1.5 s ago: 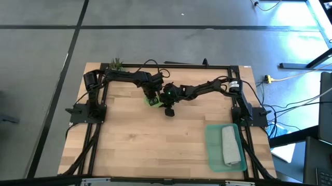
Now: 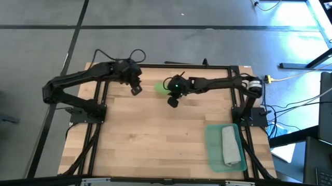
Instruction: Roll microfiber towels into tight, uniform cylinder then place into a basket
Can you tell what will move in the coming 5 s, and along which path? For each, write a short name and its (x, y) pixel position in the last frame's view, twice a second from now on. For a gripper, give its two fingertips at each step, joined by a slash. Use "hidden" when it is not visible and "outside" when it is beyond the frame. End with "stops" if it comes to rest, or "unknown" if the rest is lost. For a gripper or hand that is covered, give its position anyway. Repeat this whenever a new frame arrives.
green microfiber towel: (165, 89) (185, 95) (207, 112) (220, 133) (219, 141) (215, 147) (215, 147) (214, 148) stops
robot's left gripper: (140, 80)/(141, 82) (137, 79)/(137, 81) (141, 80)/(142, 83) (150, 87)/(150, 89) (155, 90)/(154, 92) (155, 90)/(154, 92) (155, 90)/(154, 92) (155, 90)/(154, 92) (155, 90)/(154, 92) (155, 90)/(154, 92) (152, 88)/(152, 90)
robot's right gripper: (168, 95)/(168, 94) (187, 98)/(188, 98) (205, 116)/(205, 116) (221, 135)/(222, 135) (217, 143)/(218, 142) (215, 151)/(215, 150) (214, 152)/(216, 151) (212, 155)/(218, 151) (211, 157)/(218, 152) (211, 156)/(219, 152) (202, 143)/(209, 140)

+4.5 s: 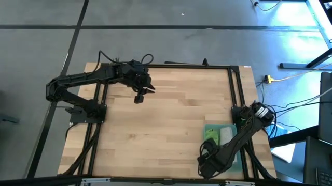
robot's left gripper: (155, 90)/(154, 92) (152, 88)/(152, 90) (141, 84)/(141, 85) (125, 76)/(125, 76) (107, 74)/(107, 74) (111, 78)/(111, 78) (123, 82)/(123, 82) (131, 94)/(131, 94) stops
robot's right gripper: (211, 156)/(219, 152) (202, 143)/(209, 140) (196, 106)/(199, 103) (187, 88)/(187, 88) (195, 86)/(195, 86) (203, 87)/(203, 87) (208, 92)/(208, 92) (206, 99)/(206, 99) (207, 96)/(207, 96) stops

